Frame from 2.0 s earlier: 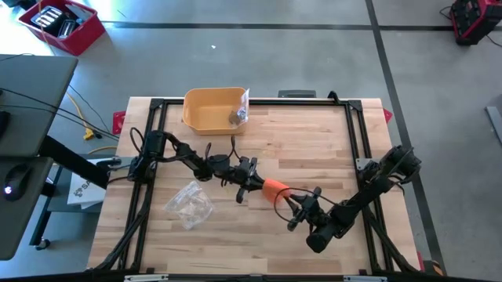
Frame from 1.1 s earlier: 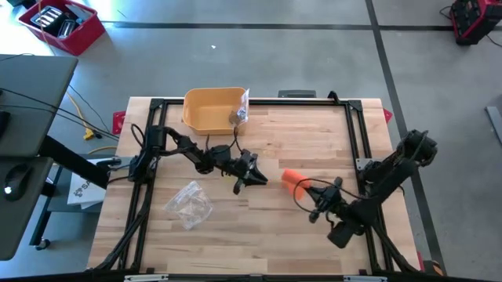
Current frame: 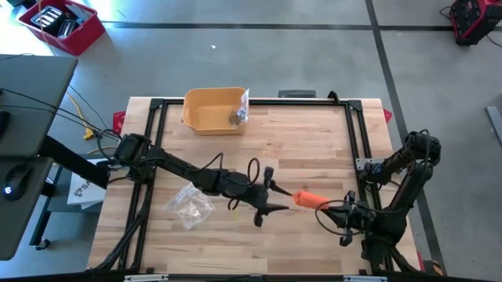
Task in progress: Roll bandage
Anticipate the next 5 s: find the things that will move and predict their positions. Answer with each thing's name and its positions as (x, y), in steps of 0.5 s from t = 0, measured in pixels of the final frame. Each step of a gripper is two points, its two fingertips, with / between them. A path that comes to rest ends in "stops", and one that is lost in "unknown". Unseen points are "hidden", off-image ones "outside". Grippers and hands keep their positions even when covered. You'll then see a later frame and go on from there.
orange bandage: (311, 201) (309, 202) (310, 209) (310, 214) (309, 217) (305, 219) (295, 202) (281, 176) (275, 172) (268, 168) (266, 170)
robot's left gripper: (291, 196)/(289, 207) (293, 207)/(289, 215) (294, 208)/(290, 216) (293, 209)/(288, 215) (299, 212)/(295, 217) (296, 221)/(295, 223) (291, 199)/(291, 199) (274, 160)/(274, 160) (258, 147)/(258, 148) stops
robot's right gripper: (322, 208)/(322, 208) (322, 210)/(322, 210) (323, 221)/(323, 221) (324, 220)/(324, 220) (320, 224)/(320, 224) (316, 224)/(316, 224) (315, 219)/(315, 215) (300, 209)/(301, 204) (268, 184)/(268, 179) (267, 183)/(267, 181) (278, 215)/(278, 215)

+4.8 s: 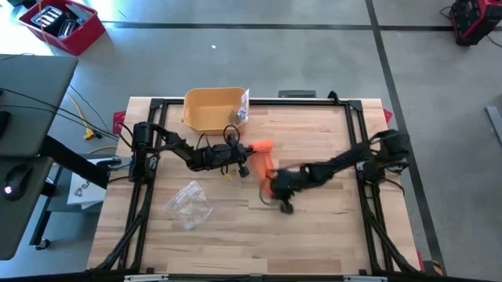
orange bandage: (264, 165) (268, 176) (271, 187) (275, 198) (277, 169) (273, 167) (278, 177) (283, 168) (279, 172) (276, 175) (274, 178)
robot's left gripper: (255, 149)/(255, 150) (257, 157)/(257, 157) (260, 157)/(260, 158) (271, 195)/(271, 195) (274, 164)/(274, 164) (272, 162)/(272, 162) (272, 166)/(272, 166) (274, 169)/(274, 169) (267, 157)/(267, 157) (261, 140)/(261, 140) (262, 152)/(262, 152)
robot's right gripper: (272, 197)/(272, 197) (278, 202)/(278, 202) (268, 185)/(269, 180) (280, 207)/(278, 200) (274, 203)/(273, 197) (272, 186)/(272, 180) (278, 204)/(278, 204) (286, 180)/(286, 180) (286, 206)/(286, 206) (276, 240)/(276, 240) (274, 229)/(274, 229)

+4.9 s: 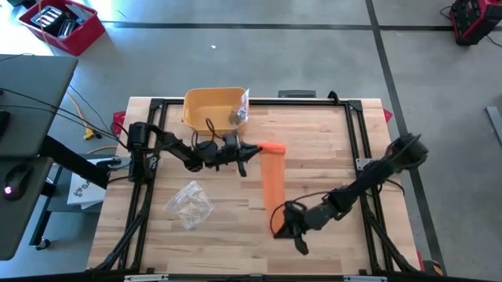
orange bandage: (273, 179) (278, 177) (279, 182) (276, 192) (275, 192) (275, 191) (275, 189) (275, 187) (274, 188) (275, 186) (274, 180)
robot's left gripper: (261, 145)/(261, 145) (265, 169)/(265, 170) (265, 190)/(265, 191) (264, 197)/(264, 197) (265, 192)/(265, 192) (265, 190)/(265, 190) (265, 188)/(265, 189) (265, 188)/(265, 188) (266, 187)/(265, 193) stops
robot's right gripper: (275, 241)/(275, 241) (283, 181)/(283, 181) (285, 160)/(285, 160) (275, 179)/(275, 178) (282, 171)/(285, 164) (295, 203)/(296, 194) (284, 201)/(286, 192) (285, 194)/(287, 188) (286, 193)/(286, 193) (287, 191)/(287, 191) (286, 182)/(286, 182)

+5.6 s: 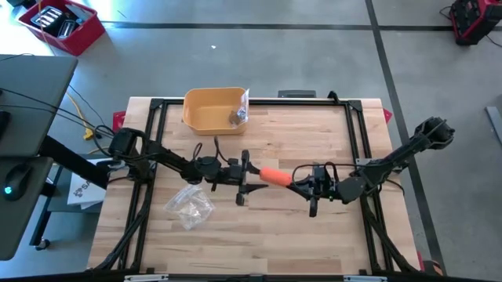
robot's left gripper: (269, 178)/(268, 188) (268, 186)/(268, 187) (269, 180)/(269, 181) (262, 173)/(262, 173) (261, 175)/(261, 175) (256, 175)/(256, 176) (263, 171)/(262, 172) (268, 182)/(268, 182) (266, 187)/(266, 188) (266, 177)/(266, 177) (265, 173)/(265, 174)
robot's right gripper: (285, 183)/(285, 183) (287, 188)/(287, 187) (291, 207)/(291, 200) (286, 193)/(289, 183) (272, 182)/(276, 170) (276, 175)/(276, 175) (273, 201)/(273, 201) (275, 181)/(275, 181) (275, 182)/(275, 182) (274, 172)/(274, 172) (273, 165)/(277, 161)

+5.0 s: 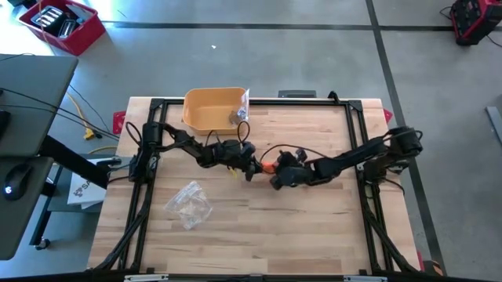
orange bandage: (272, 168) (272, 176) (272, 179) (273, 175) (274, 171) (273, 165) (272, 160) (273, 162) (274, 167) (275, 172) (274, 172)
robot's left gripper: (265, 173)/(265, 174) (265, 174)/(265, 174) (266, 178)/(266, 178) (266, 176)/(266, 177) (268, 178)/(268, 178) (268, 167)/(268, 167) (268, 158)/(268, 158) (268, 160)/(268, 160) (269, 166)/(269, 167) (271, 175)/(271, 176) (270, 174)/(271, 178)
robot's right gripper: (273, 165)/(277, 161) (270, 178)/(273, 169) (273, 171)/(274, 170) (272, 178)/(276, 167) (276, 181)/(278, 168) (285, 180)/(288, 167) (273, 182)/(275, 171) (273, 168)/(274, 166) (275, 188)/(275, 188) (278, 168)/(278, 168) (277, 171)/(277, 171)

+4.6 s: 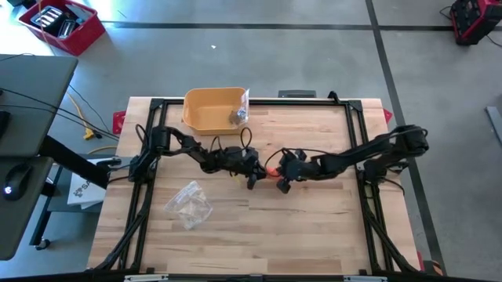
orange bandage: (275, 172) (274, 172) (275, 177) (276, 182) (277, 184) (278, 184) (279, 185) stops
robot's left gripper: (271, 176)/(271, 177) (270, 174)/(271, 178) (270, 178)/(270, 182) (270, 180)/(270, 184) (271, 185)/(271, 187) (272, 185)/(272, 185) (272, 184)/(272, 184) (271, 183)/(271, 186) (270, 181)/(267, 186) (238, 183)/(239, 189) (199, 198)/(201, 204)
robot's right gripper: (277, 169)/(277, 169) (276, 172)/(276, 172) (279, 176)/(279, 176) (280, 178)/(280, 178) (278, 177)/(278, 177) (283, 178)/(283, 176) (280, 190)/(283, 179) (278, 188)/(279, 187) (288, 191)/(289, 189) (288, 189)/(291, 180) (278, 183)/(280, 173)

